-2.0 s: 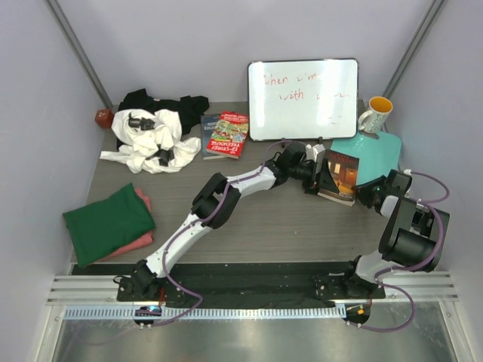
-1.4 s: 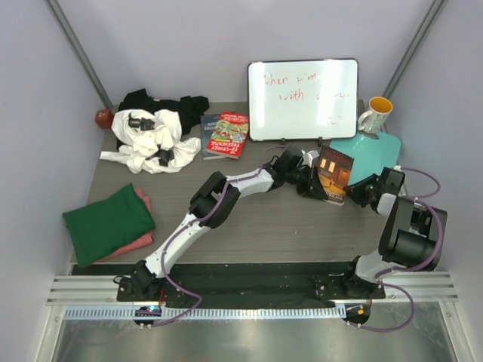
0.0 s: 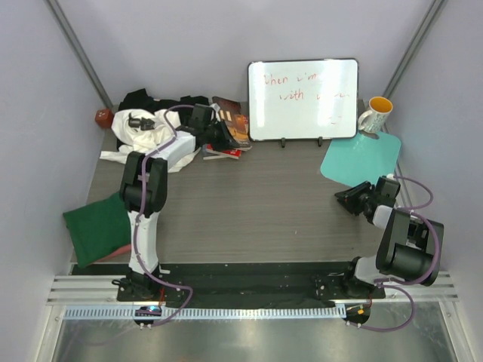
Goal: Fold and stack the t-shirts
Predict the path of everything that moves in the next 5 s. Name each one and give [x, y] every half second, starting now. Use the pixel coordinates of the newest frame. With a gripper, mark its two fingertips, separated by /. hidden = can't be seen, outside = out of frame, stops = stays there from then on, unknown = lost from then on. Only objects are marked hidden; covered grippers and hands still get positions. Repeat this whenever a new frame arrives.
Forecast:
robot's left gripper: [237, 147]/[239, 146] [231, 153]/[237, 149] [208, 153]/[220, 144] [197, 153]/[211, 144] [240, 186]/[246, 184] [253, 193]/[258, 192] [251, 199]/[255, 198] [249, 203]/[249, 203] [244, 202]/[256, 199] [248, 200]/[261, 197] [248, 201]/[261, 199]
robot's right gripper: [337, 194]/[339, 199] [336, 194]/[338, 198] [335, 192]/[337, 198] [336, 187]/[341, 197] [333, 189]/[339, 199] [347, 190]/[352, 201] [352, 185]/[356, 194] [357, 194]/[358, 195] [357, 175]/[366, 188] [338, 170]/[347, 182] [330, 162]/[341, 173]

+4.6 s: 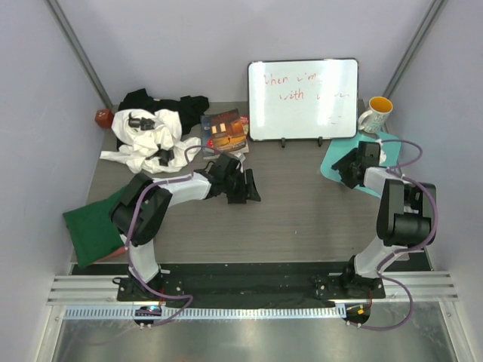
white t-shirt with black print: [152, 143] [152, 143] [152, 143] [152, 143] [152, 143] [152, 143] [152, 143] [152, 143] [155, 134] [177, 158] [202, 211]
robot's left gripper: [247, 202]/[260, 199] [249, 200]/[262, 197] [276, 183]/[288, 179] [240, 199]/[254, 193] [180, 179]/[196, 166] [154, 149]/[166, 133] [149, 154]/[160, 138] [157, 151]/[157, 151] [144, 112]/[144, 112] [147, 106]/[147, 105] [206, 179]/[206, 179]
robot's right gripper: [333, 168]/[342, 179] [330, 162]/[340, 173] [330, 161]/[341, 172] [326, 175]/[337, 185] [307, 180]/[317, 188] [297, 184]/[307, 191] [296, 186]/[305, 193] [295, 188]/[305, 195] [295, 192]/[304, 200] [288, 188]/[298, 196] [273, 172]/[282, 178]

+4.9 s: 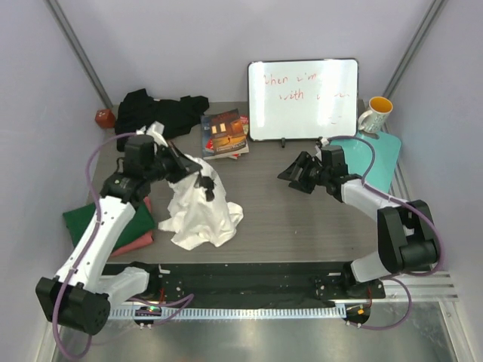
brown and orange book: [226, 134] [226, 134] [225, 129] [221, 121] stops
red book: [228, 134] [228, 134] [226, 132] [223, 127] stops
blue book: [217, 137] [217, 137] [217, 136] [215, 131] stops
white t-shirt with black print: [202, 209] [204, 215] [205, 217] [206, 216] [207, 217] [208, 217] [239, 214] [261, 210] stops
robot's left gripper: [200, 165]/[200, 165] [218, 195]/[218, 195] [216, 200]/[216, 200] [214, 207]/[214, 207] [209, 211]/[221, 205] [220, 204]/[231, 198] [288, 202]/[288, 202] [267, 204]/[281, 204] [217, 194]/[235, 190] [212, 208]/[230, 203] [209, 211]/[226, 205]
robot's right gripper: [279, 177]/[289, 184] [249, 172]/[249, 172] [232, 165]/[232, 165] [222, 152]/[222, 152] [219, 152]/[227, 154] [247, 155]/[257, 157] [282, 175]/[292, 177] [293, 171]/[305, 174] [275, 203]/[287, 202] [255, 239]/[267, 234] [252, 241]/[265, 236]

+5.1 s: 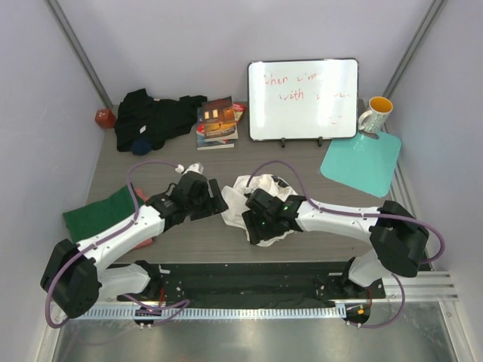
white t-shirt with black print: [260, 209] [260, 209] [260, 209] [260, 209] [260, 209] [259, 206] [254, 202] [250, 196] [250, 197] stops
robot's left gripper: [209, 211]/[226, 206] [209, 214]/[226, 209] [211, 215]/[228, 209] [211, 216]/[228, 210] [211, 216]/[228, 211] [210, 216]/[227, 210] [204, 214]/[221, 206] [197, 215]/[214, 206] [197, 217]/[214, 208] [195, 219]/[213, 210] [191, 219]/[208, 211]
robot's right gripper: [252, 241]/[265, 236] [238, 234]/[250, 228] [237, 243]/[249, 236] [240, 241]/[252, 234] [245, 237]/[249, 235] [246, 235]/[246, 235] [233, 171]/[233, 171] [258, 152]/[258, 152] [266, 140]/[266, 140] [241, 154]/[241, 154] [256, 161]/[271, 155]

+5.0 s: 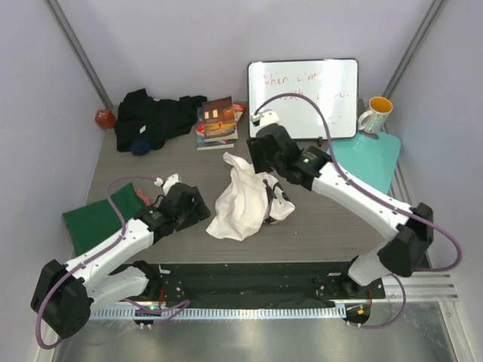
white t-shirt with black print: [248, 201] [248, 201] [248, 201] [248, 201] [248, 201] [248, 201] [246, 197] [242, 183] [255, 183] [269, 183] [279, 189]
robot's left gripper: [191, 219]/[208, 211] [170, 220]/[186, 206] [150, 222]/[164, 206] [146, 223]/[161, 207] [143, 225]/[157, 209] [145, 225]/[159, 209] [147, 223]/[162, 207] [159, 222]/[175, 208] [174, 224]/[192, 211] [176, 211]/[195, 199] [208, 204]/[225, 197]
robot's right gripper: [256, 160]/[271, 155] [238, 223]/[249, 212] [213, 247]/[224, 234] [199, 243]/[211, 226] [202, 238]/[214, 224] [209, 228]/[210, 227] [213, 224]/[213, 224] [212, 139]/[212, 139] [247, 107]/[247, 107] [283, 109]/[283, 109] [322, 121]/[322, 121]

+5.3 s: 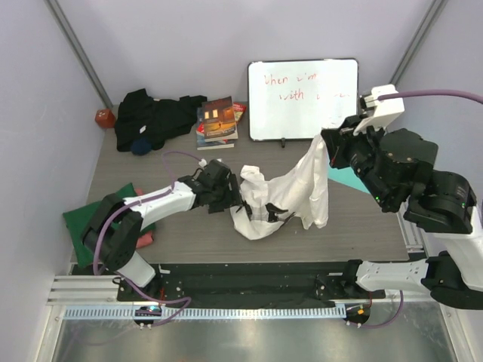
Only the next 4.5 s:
white t-shirt with black print: [285, 194] [283, 195] [266, 198] [246, 212] [237, 225] [235, 229] [235, 230] [235, 230] [243, 221] [252, 205]
robot's left gripper: [225, 209]/[242, 203] [246, 208]/[246, 208] [197, 197]/[197, 197] [161, 225]/[181, 218] [172, 207]/[185, 203] [197, 234]/[197, 234] [175, 226]/[198, 220] [176, 222]/[194, 217] [178, 230]/[178, 230] [138, 177]/[138, 177]
robot's right gripper: [325, 130]/[325, 130] [322, 135]/[322, 135] [327, 147]/[327, 147] [312, 168]/[312, 168] [298, 202]/[298, 202] [311, 214]/[311, 214] [313, 205]/[313, 205] [311, 201]/[311, 201] [313, 199]/[313, 199] [338, 182]/[338, 182]

